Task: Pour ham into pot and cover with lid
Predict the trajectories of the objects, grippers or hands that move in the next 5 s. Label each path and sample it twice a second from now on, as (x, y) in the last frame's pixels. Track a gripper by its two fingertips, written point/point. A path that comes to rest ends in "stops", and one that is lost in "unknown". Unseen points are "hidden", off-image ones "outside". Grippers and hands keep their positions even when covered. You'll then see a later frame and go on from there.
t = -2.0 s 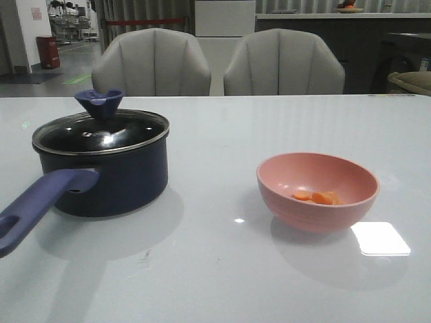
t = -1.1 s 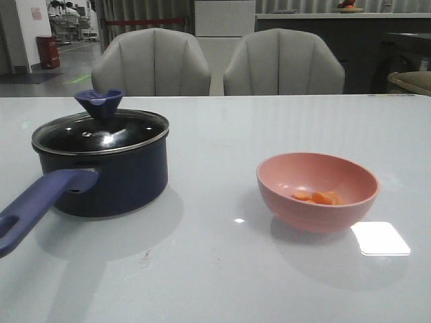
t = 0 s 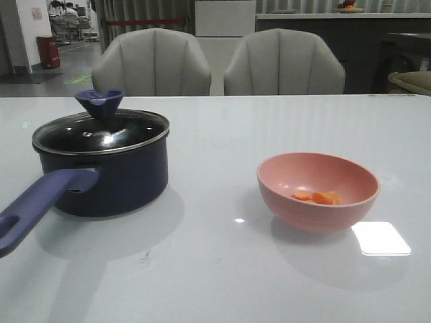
glass lid with blue knob: (101, 128) (101, 128) (101, 128) (101, 128) (101, 128) (82, 115) (34, 82) hidden hidden (5, 191) (5, 191)
left gripper: outside outside outside (69, 76)/(130, 76) (75, 104)/(133, 105) (77, 113)/(132, 114) outside outside outside outside outside

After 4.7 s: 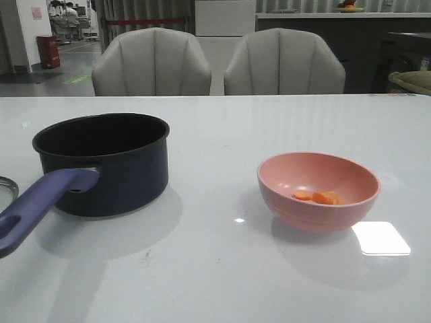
pink bowl: (318, 191) (318, 191) (318, 191) (318, 191) (318, 191) (318, 191) (318, 191) (320, 190) (316, 178) (251, 124) (144, 49)
orange ham slices: (319, 199) (319, 199) (319, 199) (319, 199) (319, 199) (319, 199) (319, 199) (320, 198) (315, 185) (250, 133) (144, 67)
right gripper: outside outside outside outside outside outside outside (352, 168)/(384, 169) (342, 174)/(360, 178) (284, 120)/(298, 125) (169, 42)/(182, 48)

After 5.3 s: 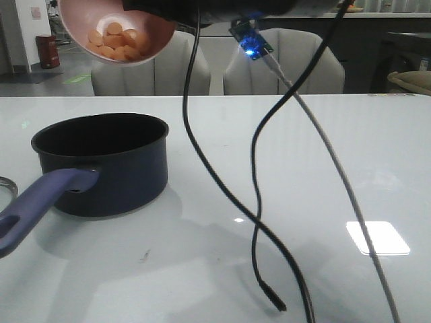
pink bowl: (116, 18) (95, 44) (90, 56) (96, 34) (136, 51) (283, 121) (322, 163) (321, 185) stops
orange ham slices: (118, 44) (108, 94) (106, 110) hidden hidden hidden hidden hidden hidden hidden hidden
right gripper: (124, 6)/(133, 13) (112, 64)/(123, 72) (106, 90)/(117, 96) (105, 45)/(115, 53) (172, 45)/(187, 54) (313, 116)/(330, 121) (349, 160)/(369, 164) (339, 155)/(378, 159) (360, 75)/(406, 81) outside outside

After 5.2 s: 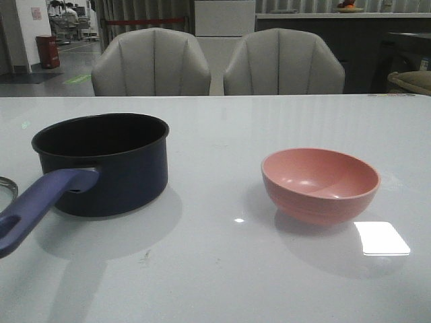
glass lid with blue knob: (5, 191) (5, 191) (5, 191) (5, 191) (5, 191) (5, 191) (14, 178) (58, 127) (90, 106) (100, 121) (103, 125)
left gripper: outside outside outside outside outside outside outside outside (67, 88)/(116, 90) (80, 105)/(128, 107) (78, 113)/(127, 115)

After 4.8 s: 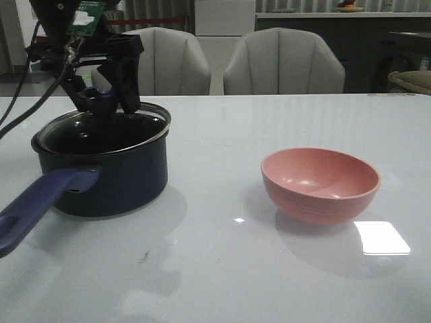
left gripper: (84, 110)/(131, 112) (70, 117)/(119, 120) (67, 100)/(117, 107) (25, 9)/(78, 11) outside outside outside outside outside outside outside

